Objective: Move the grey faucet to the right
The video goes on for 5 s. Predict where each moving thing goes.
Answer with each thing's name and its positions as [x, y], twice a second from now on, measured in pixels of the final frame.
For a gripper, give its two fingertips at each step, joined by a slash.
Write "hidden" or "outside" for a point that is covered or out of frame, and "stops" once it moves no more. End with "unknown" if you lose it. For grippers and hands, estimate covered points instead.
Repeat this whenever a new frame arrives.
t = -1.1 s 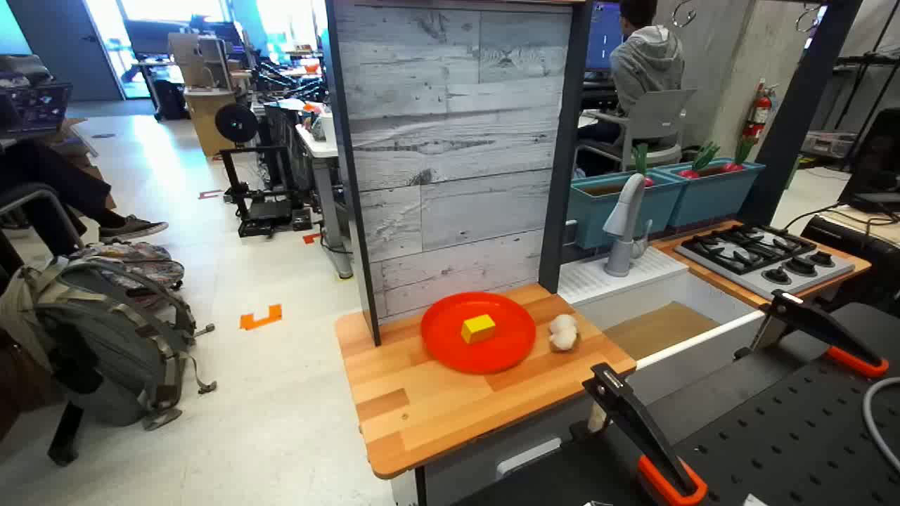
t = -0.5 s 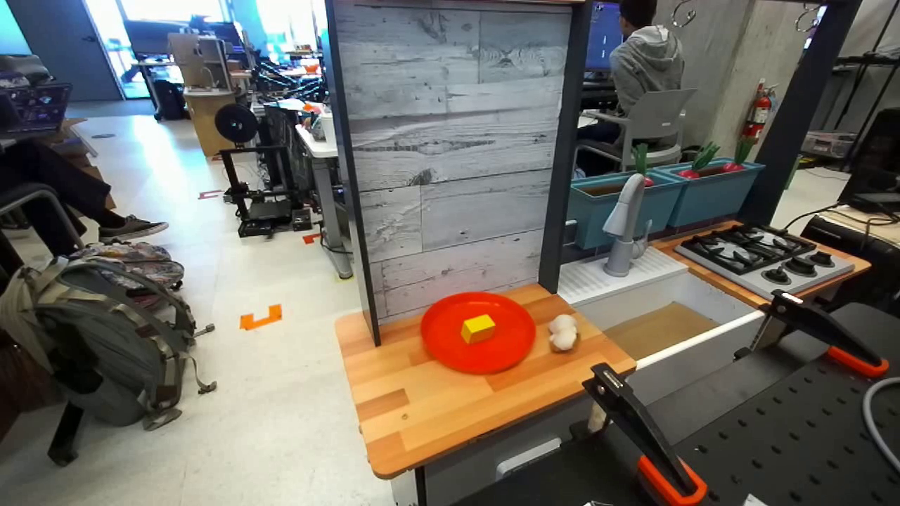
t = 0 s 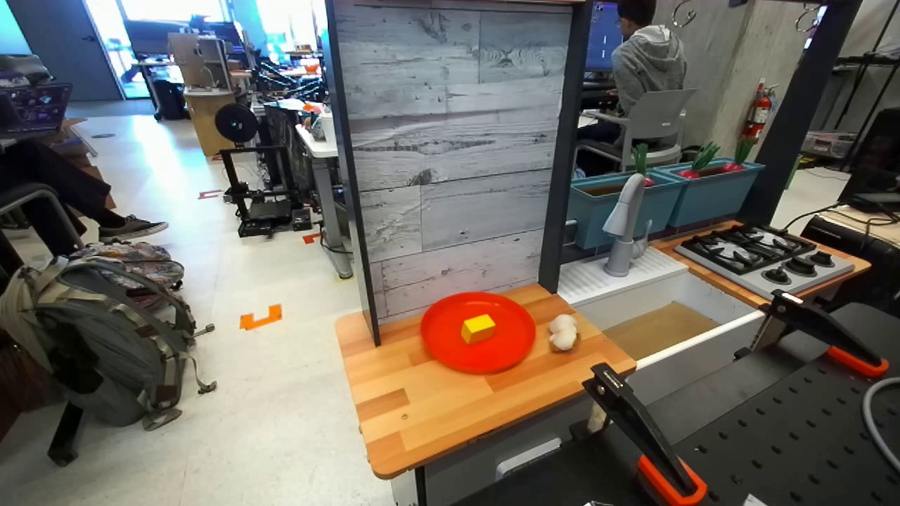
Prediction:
gripper: [737, 4]/outside [702, 101]/[638, 85] [683, 157]/[627, 140] [660, 190]/[607, 174] [648, 198]/[599, 182] [630, 200]/[609, 193] [634, 201]/[621, 197] [655, 203]/[641, 201] [670, 203]/[658, 203] [685, 200]/[665, 202] [712, 189]/[667, 198]

